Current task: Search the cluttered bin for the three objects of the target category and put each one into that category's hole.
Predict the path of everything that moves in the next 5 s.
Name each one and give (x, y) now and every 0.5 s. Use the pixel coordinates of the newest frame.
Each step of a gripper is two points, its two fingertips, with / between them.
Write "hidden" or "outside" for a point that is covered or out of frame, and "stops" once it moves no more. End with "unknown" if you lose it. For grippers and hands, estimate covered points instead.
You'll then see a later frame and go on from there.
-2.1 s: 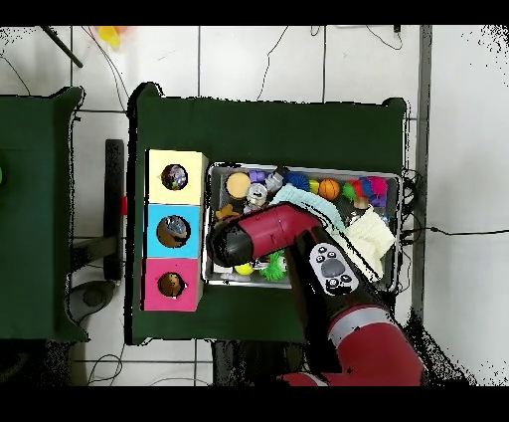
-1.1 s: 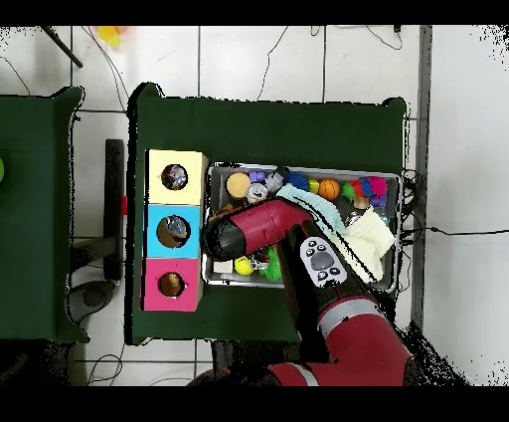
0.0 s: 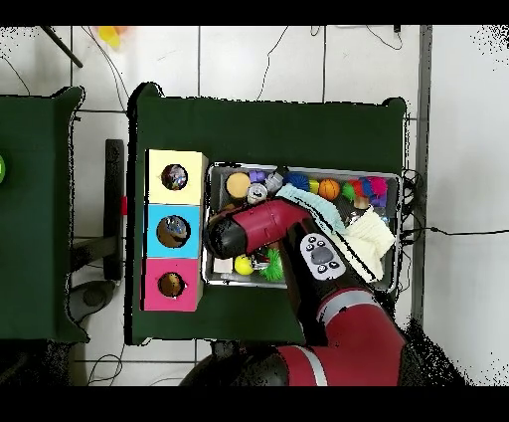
brown toy animal: (227, 216) (227, 216) (227, 216) (227, 216) (227, 216) (228, 217) (229, 218) (226, 225) (208, 237) (194, 260) (184, 279)
gripper: (224, 218)/(238, 216) (226, 213)/(240, 211) (232, 210)/(234, 210) (232, 210)/(233, 210) (233, 210)/(234, 210) (242, 208)/(243, 208) (243, 214)/(244, 214) (235, 222)/(236, 223) (219, 231)/(220, 231) (195, 260)/(196, 259) (190, 278)/(191, 277)

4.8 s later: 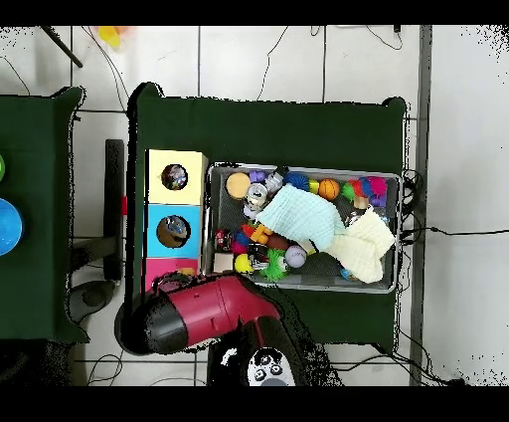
brown toy animal: (186, 275) (180, 283) (175, 291) (175, 293) (177, 290) (176, 290) (176, 289) (175, 288) (174, 288) stops
gripper: (190, 275)/(191, 275) (185, 287)/(186, 287) (179, 291)/(180, 291) (179, 294)/(181, 294) (180, 290)/(181, 290) (180, 291)/(181, 291) (180, 290)/(181, 290) (171, 288)/(187, 291) (171, 287)/(187, 289) (167, 289)/(183, 292) (166, 285)/(183, 289)

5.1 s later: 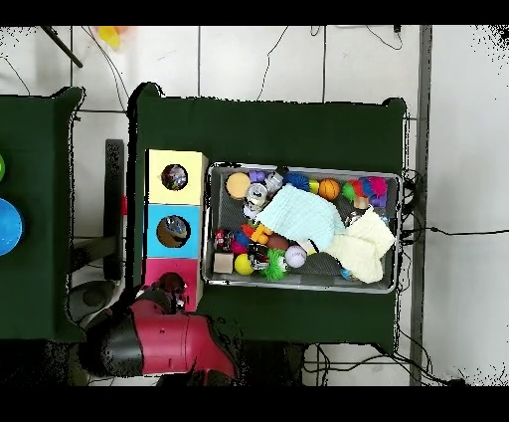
gripper: (167, 284)/(184, 288) (172, 279)/(189, 283) (195, 268)/(211, 273) (232, 254)/(248, 260) (259, 244)/(275, 250) (285, 247)/(301, 251) (317, 238)/(333, 241) (333, 217)/(349, 218) (355, 204)/(371, 206) (371, 204)/(386, 207) (364, 212)/(379, 213)

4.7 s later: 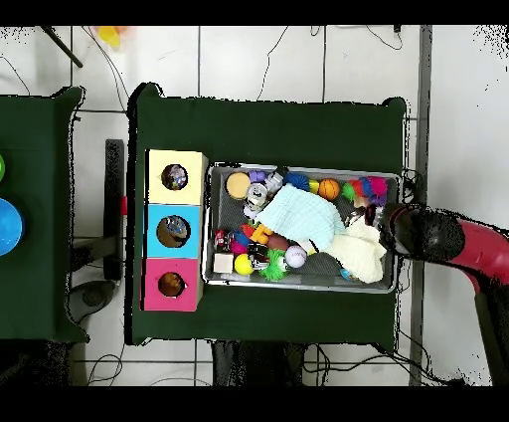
gripper: (370, 208)/(384, 210) (362, 214)/(377, 216) (364, 222)/(378, 223) (365, 222)/(379, 223) (366, 221)/(379, 222) (377, 222)/(391, 224) (379, 224)/(393, 226) (376, 224)/(390, 226) (375, 218)/(389, 220) (375, 217)/(389, 219) (374, 219)/(375, 219)

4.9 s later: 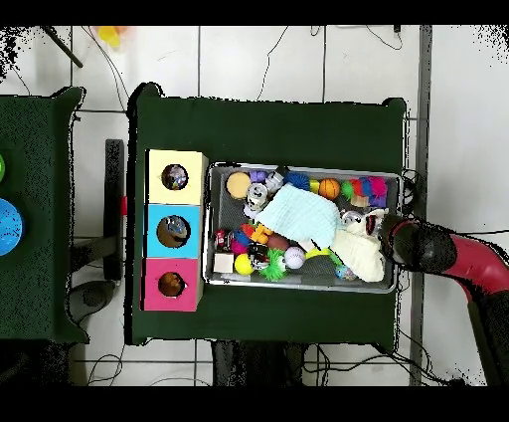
pale yellow cloth: (361, 246) (361, 247) (359, 248) (356, 251) (347, 246) (332, 243) (313, 243) (301, 240) (298, 234) stops
light blue cloth: (300, 216) (299, 216) (299, 216) (298, 216) (297, 216) (295, 215) (292, 213) stops
silver can: (352, 220) (351, 220) (349, 218) (347, 210) stops
gripper: (373, 219)/(375, 219) (375, 219)/(376, 220) (375, 220)/(377, 220) (365, 221)/(365, 221) (339, 225)/(339, 225) (323, 237)/(323, 237) (301, 241)/(301, 241) (281, 240)/(296, 238) (286, 243)/(304, 242) (293, 250)/(310, 248) (308, 254)/(324, 253)

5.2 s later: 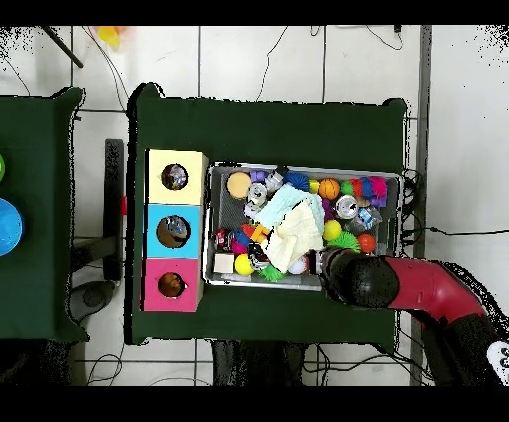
gripper: (314, 253)/(330, 253) (327, 251)/(343, 251) (338, 242)/(353, 242) (349, 223)/(364, 224) (355, 213)/(370, 214) (353, 210)/(367, 211) (356, 208)/(370, 209) (372, 213)/(386, 215) (378, 222)/(392, 224) (371, 229)/(385, 230) (357, 231)/(371, 232)

